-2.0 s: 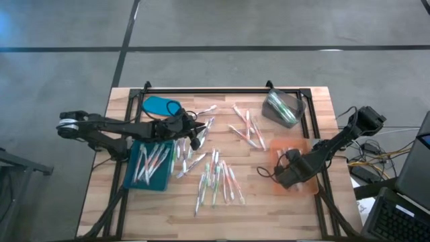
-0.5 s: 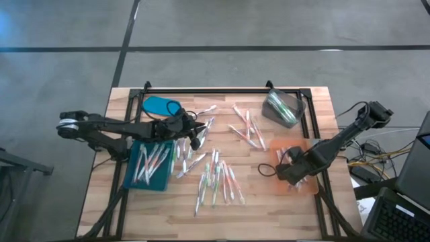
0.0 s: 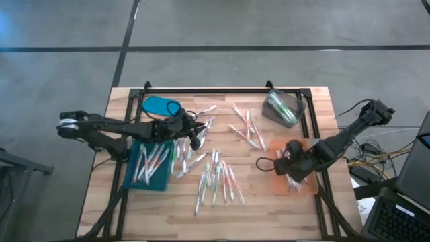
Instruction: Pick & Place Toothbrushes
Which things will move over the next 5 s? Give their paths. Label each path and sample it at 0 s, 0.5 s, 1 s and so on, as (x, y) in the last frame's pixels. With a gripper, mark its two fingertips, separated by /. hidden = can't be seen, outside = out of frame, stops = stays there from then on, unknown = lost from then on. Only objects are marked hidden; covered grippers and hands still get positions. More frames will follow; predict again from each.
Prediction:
robot's left gripper: (204, 124)/(206, 127) (204, 124)/(206, 127) (204, 124)/(206, 127) (204, 124)/(206, 127) (204, 125)/(205, 127) (203, 125)/(205, 128) (200, 117)/(202, 119) (192, 116)/(194, 118) (190, 120)/(192, 122) (192, 126)/(193, 128) (203, 128)/(205, 130)
robot's right gripper: (280, 165)/(283, 164) (274, 141)/(274, 140) (272, 113)/(272, 113) (267, 97)/(267, 97) (256, 102)/(256, 102) (251, 124)/(251, 123) (255, 138)/(254, 138) (252, 143)/(252, 143) (248, 139)/(248, 139) stops

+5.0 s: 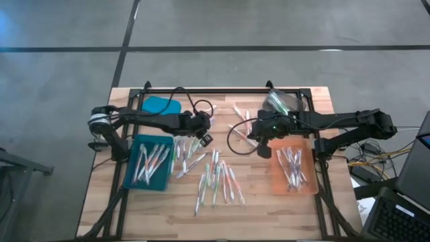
green wrapped toothbrush: (200, 135) (200, 135) (200, 135) (200, 135) (200, 135) (200, 136) (204, 133) (209, 130) (217, 126) (224, 129) (231, 133)
robot's left gripper: (203, 128)/(205, 130) (204, 129)/(206, 130) (201, 126)/(205, 129) (202, 125)/(206, 128) (201, 127)/(205, 130) (203, 129)/(204, 130) (207, 127)/(208, 128) (215, 125)/(216, 126) (227, 134)/(227, 135) (229, 141)/(229, 143) (235, 142)/(234, 142)
robot's right gripper: (247, 138)/(247, 138) (249, 139)/(249, 138) (249, 139)/(249, 138) (249, 139)/(249, 138) (249, 138)/(249, 138) (249, 138)/(249, 138) (249, 139)/(249, 139) (255, 143)/(255, 143) stops

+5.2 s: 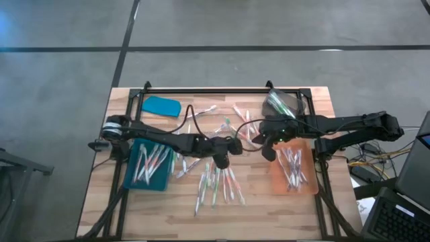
green wrapped toothbrush: (234, 135) (238, 137) (238, 137) (239, 137) (239, 137) (238, 138) (241, 136) (253, 123) (267, 111) (275, 107) (280, 105)
robot's left gripper: (240, 143)/(239, 143) (245, 146)/(244, 146) (245, 147)/(244, 147) (245, 147)/(244, 147) (245, 147)/(244, 146) (244, 146)/(244, 146) (246, 148)/(242, 148) (246, 145)/(244, 151) (243, 142)/(241, 150) (235, 125)/(235, 132) (227, 112)/(227, 119)
robot's right gripper: (252, 142)/(252, 142) (250, 138)/(250, 138) (246, 144)/(246, 139) (240, 144)/(241, 137) (237, 140)/(238, 135) (235, 140)/(235, 139) (237, 138)/(237, 138) (253, 122)/(253, 122) (265, 114)/(265, 114) (274, 106)/(274, 106) (283, 104)/(283, 103)

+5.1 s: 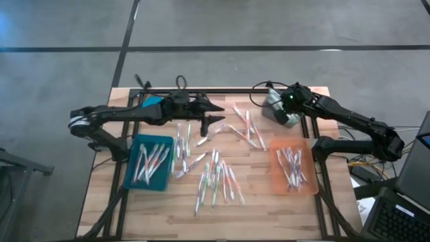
robot's left gripper: (224, 110)/(225, 117) (207, 105)/(209, 112) (204, 105)/(206, 111) (204, 106)/(206, 112) (204, 106)/(206, 112) (204, 106)/(206, 112) (204, 106)/(206, 112) (204, 106)/(206, 112) (204, 107)/(206, 113) (202, 112)/(204, 117) (200, 115)/(202, 121)
robot's right gripper: (283, 103)/(284, 103) (284, 101)/(284, 101) (284, 104)/(284, 104) (285, 104)/(285, 104) (285, 106)/(286, 106) (284, 107)/(287, 104) (281, 101)/(286, 98) (272, 96)/(274, 94) (259, 104)/(259, 104) (253, 120)/(253, 119) (251, 133)/(251, 133)

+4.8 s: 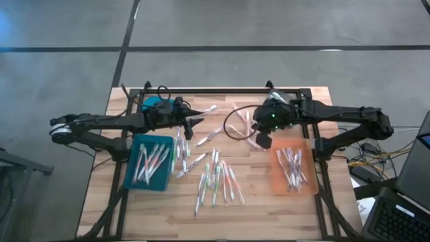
purple wrapped toothbrush: (211, 134) (211, 134) (211, 134) (211, 134) (211, 134) (211, 134) (212, 135) (216, 128) (227, 122) (241, 119) (234, 122)
robot's left gripper: (202, 113)/(204, 119) (194, 111)/(197, 117) (195, 116)/(198, 122) (203, 131)/(205, 137) (204, 135)/(207, 140) (203, 137)/(206, 142) (204, 138)/(205, 140) (206, 132)/(206, 133) (220, 125)/(221, 127) (234, 122)/(235, 123) (232, 123)/(232, 125)
robot's right gripper: (252, 128)/(252, 128) (251, 135)/(251, 135) (253, 136)/(253, 136) (253, 137)/(253, 137) (254, 138)/(254, 138) (256, 139)/(256, 139) (256, 139)/(256, 139) (256, 140)/(256, 140) (257, 148)/(257, 148) (259, 151)/(259, 151) (252, 148)/(252, 148)

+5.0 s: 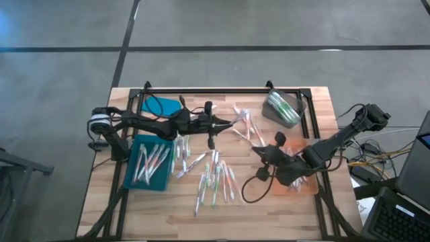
purple wrapped toothbrush: (234, 122) (232, 128) (231, 132) (231, 132) (232, 132) (232, 131) (232, 131) (233, 131) (235, 133) (248, 136) (265, 138)
robot's left gripper: (232, 123)/(232, 125) (231, 130)/(231, 131) (230, 135)/(230, 136) (230, 134)/(230, 136) (230, 134)/(230, 136) (230, 134)/(230, 136) (231, 134)/(230, 136) (231, 132)/(230, 140) stops
robot's right gripper: (252, 148)/(252, 148) (243, 153)/(243, 153) (239, 140)/(241, 137) (234, 139)/(238, 129) (229, 136)/(233, 128) (230, 133)/(230, 131) (230, 133)/(230, 132) (230, 133)/(230, 132) (230, 137)/(231, 136) (246, 137)/(246, 136) (267, 141)/(267, 141)

